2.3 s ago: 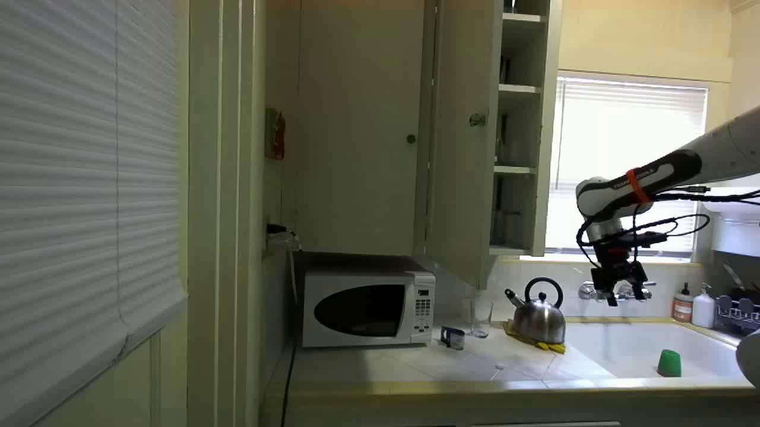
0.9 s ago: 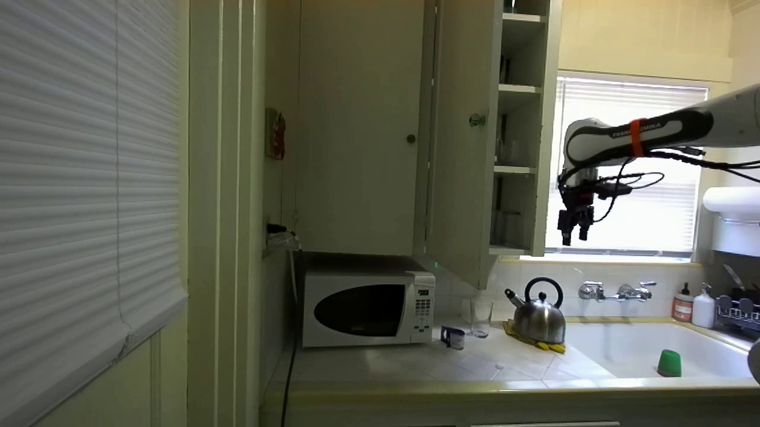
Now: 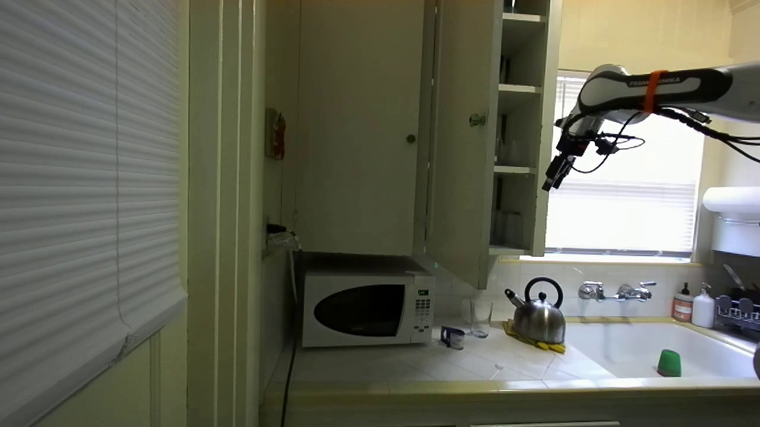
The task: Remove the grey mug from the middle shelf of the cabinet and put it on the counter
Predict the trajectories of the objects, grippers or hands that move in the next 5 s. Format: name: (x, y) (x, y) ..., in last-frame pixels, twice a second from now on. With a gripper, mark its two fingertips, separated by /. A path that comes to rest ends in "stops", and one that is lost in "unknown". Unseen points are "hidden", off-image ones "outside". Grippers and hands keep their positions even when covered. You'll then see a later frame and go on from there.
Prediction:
gripper: (554, 188)/(546, 191) (535, 171)/(530, 176) (502, 139)/(502, 149) (490, 133)/(495, 147) (482, 131)/(488, 145) (467, 132)/(474, 148) (460, 132)/(468, 149) (457, 133)/(464, 150) (455, 139)/(460, 152) (455, 140)/(459, 151) (457, 146)/(458, 148)

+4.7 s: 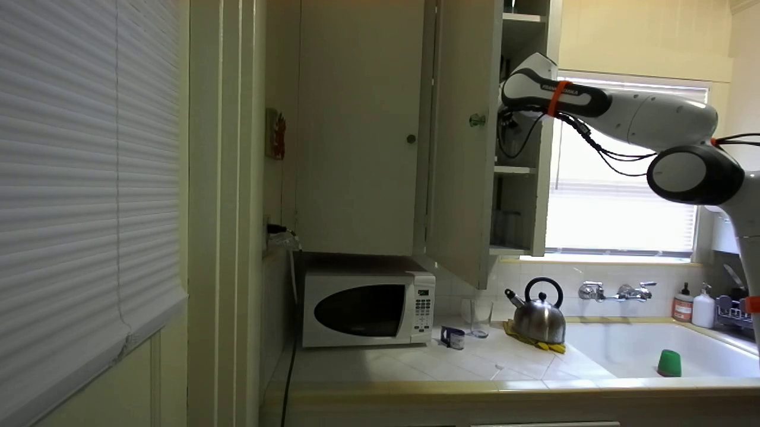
grey mug: hidden hidden hidden hidden (498, 130) (512, 165) (513, 224) (524, 266) (525, 287) (525, 305) (525, 323)
gripper: (456, 143)/(458, 148) (458, 147)/(458, 149) (462, 139)/(462, 141) (477, 127)/(478, 129) (498, 122)/(499, 123) (511, 158)/(511, 158) (509, 218)/(509, 219) (521, 263)/(520, 264) (522, 274)/(521, 275) (522, 314)/(522, 315) (521, 317)/(520, 318)

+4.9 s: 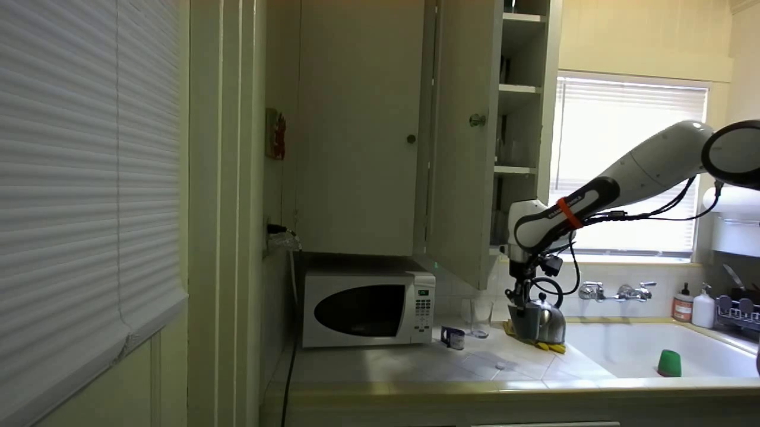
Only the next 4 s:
grey mug: (525, 321) (520, 334) (510, 341) stops
gripper: (521, 315)/(521, 316) (513, 334)/(512, 335) (503, 333)/(502, 334) (501, 329)/(500, 331) (501, 333)/(500, 334) (501, 329)/(498, 334) (510, 317)/(500, 326) (530, 293)/(511, 298) (547, 276)/(524, 278)

